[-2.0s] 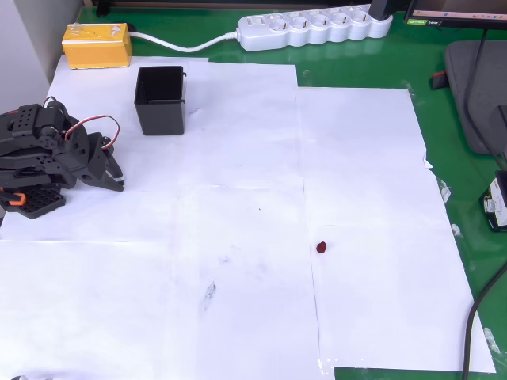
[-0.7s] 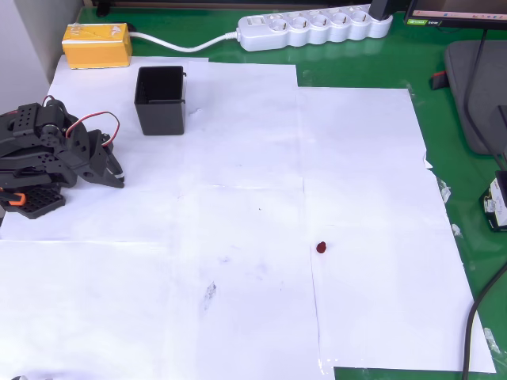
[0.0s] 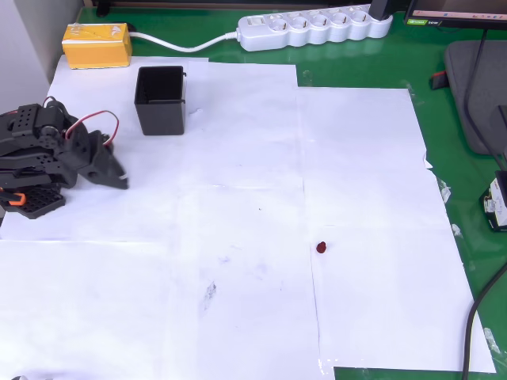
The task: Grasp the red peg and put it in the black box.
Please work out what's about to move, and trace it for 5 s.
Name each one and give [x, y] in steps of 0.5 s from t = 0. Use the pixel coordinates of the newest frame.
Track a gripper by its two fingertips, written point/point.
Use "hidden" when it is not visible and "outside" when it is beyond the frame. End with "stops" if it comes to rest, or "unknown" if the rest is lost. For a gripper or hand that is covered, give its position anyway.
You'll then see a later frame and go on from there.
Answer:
black robot gripper: [128, 188]/[127, 180] [168, 187]/[168, 180] [180, 204]/[180, 198] [191, 217]/[191, 211] [229, 228]/[230, 220] [253, 243]/[258, 218] [274, 251]/[275, 199] [291, 253]/[287, 195] [308, 262]/[305, 201] [317, 267]/[313, 204] [323, 269]/[318, 206]

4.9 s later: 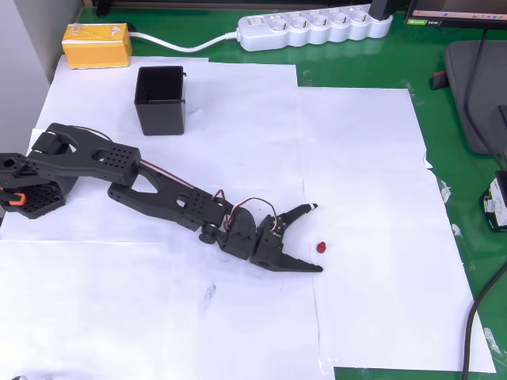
red peg: [321, 247] [321, 247] [321, 247] [321, 247] [321, 247] [321, 247] [322, 243] [324, 235] [319, 208] [313, 175] [307, 142]
black robot gripper: [322, 269]/[318, 206] [323, 269]/[318, 205] [322, 271]/[320, 206] [322, 269]/[317, 206] [322, 268]/[316, 207] [324, 259]/[316, 199] [325, 251]/[326, 221] [327, 243]/[327, 230] [322, 216]/[322, 204] [315, 183]/[316, 171] [308, 151]/[310, 139]

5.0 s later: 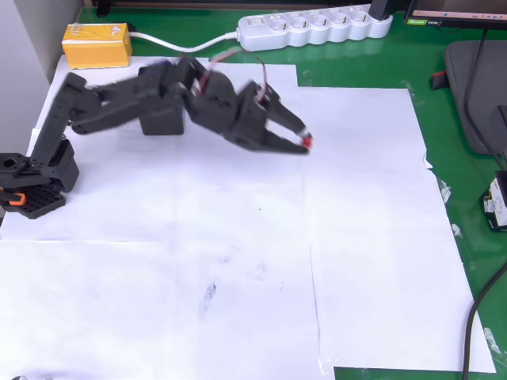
red peg: [307, 142] [248, 113] [203, 93] [183, 82] [170, 73] [161, 71] [161, 82] hidden hidden hidden hidden
black robot gripper: [308, 151]/[310, 139] [247, 122]/[250, 110] [201, 101]/[205, 89] [180, 90]/[183, 79] [166, 81]/[169, 70] [156, 79]/[160, 69] [156, 89]/[161, 79] [156, 92]/[166, 66] [159, 102]/[168, 80] [162, 115]/[168, 103] [142, 164]/[145, 156]

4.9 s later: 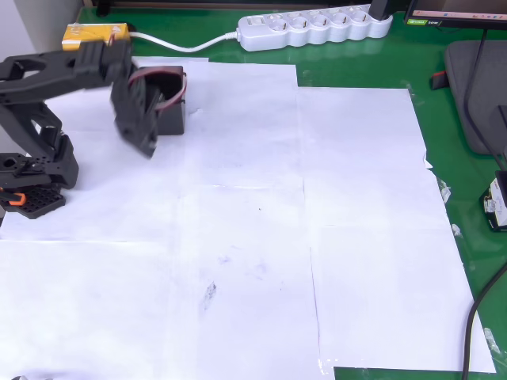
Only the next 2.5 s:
black robot gripper: [151, 158]/[154, 150] [109, 188]/[112, 181] [121, 191]/[122, 184] stops

